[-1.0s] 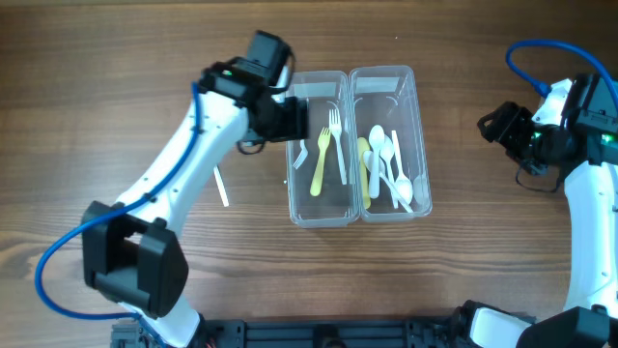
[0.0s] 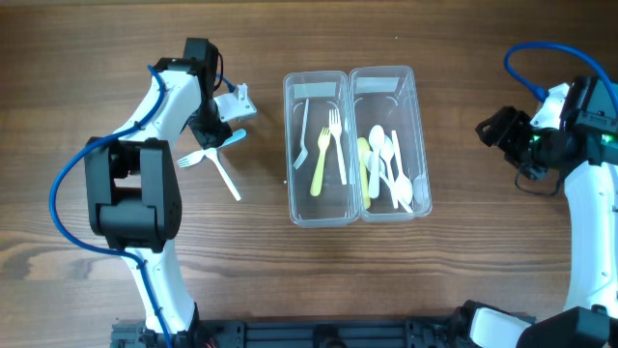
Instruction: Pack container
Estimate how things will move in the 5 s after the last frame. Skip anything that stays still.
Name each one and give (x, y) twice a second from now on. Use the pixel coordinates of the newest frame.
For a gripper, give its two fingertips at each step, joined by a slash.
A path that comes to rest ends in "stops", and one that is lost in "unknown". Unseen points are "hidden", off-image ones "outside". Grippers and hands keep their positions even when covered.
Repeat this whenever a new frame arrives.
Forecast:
light blue plastic fork: (211, 149) (211, 149) (239, 147) (272, 154) (316, 177) (324, 182) stops
white plastic fork: (218, 166) (218, 166) (220, 167) (221, 168) (221, 168) (223, 168) (226, 167) (228, 166) (268, 173) (317, 182) (321, 183)
left gripper: (208, 148)/(229, 136) (218, 152)/(238, 141) (251, 145)/(266, 131) (282, 139)/(289, 119) (309, 135)/(302, 105) (287, 145)/(289, 116) (253, 159)/(269, 133) (219, 173)/(250, 149) (267, 167)/(287, 138) (334, 155)/(338, 120) (234, 155)/(194, 137)
right gripper: (483, 140)/(477, 127) (483, 140)/(477, 127) (483, 140)/(478, 127) (483, 140)/(478, 127) (482, 140)/(476, 127) (482, 141)/(476, 127) (481, 141)/(475, 128) (481, 142)/(475, 128) (483, 144)/(477, 131) (486, 146)/(480, 133) (476, 116)/(491, 107)

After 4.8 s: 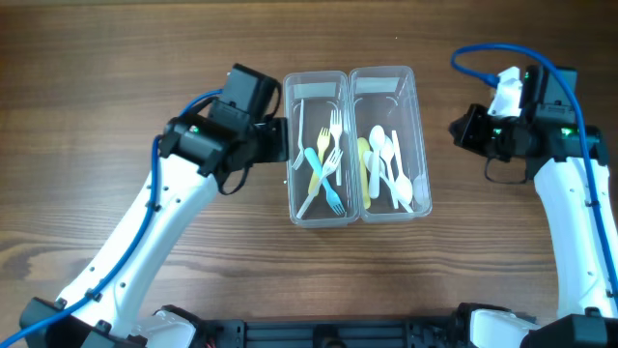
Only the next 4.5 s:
left gripper: (287, 159)/(287, 120) (174, 158)/(95, 163) (146, 192)/(68, 198) (146, 192)/(68, 198) (146, 192)/(68, 198) (146, 192)/(68, 198) (146, 192)/(68, 198) (156, 190)/(83, 199) (183, 190)/(123, 203) (201, 194)/(149, 207)
right gripper: (456, 141)/(452, 126) (492, 103)/(535, 96) (475, 148)/(552, 128) (469, 160)/(542, 144) (435, 185)/(496, 164) (416, 209)/(469, 189) stops

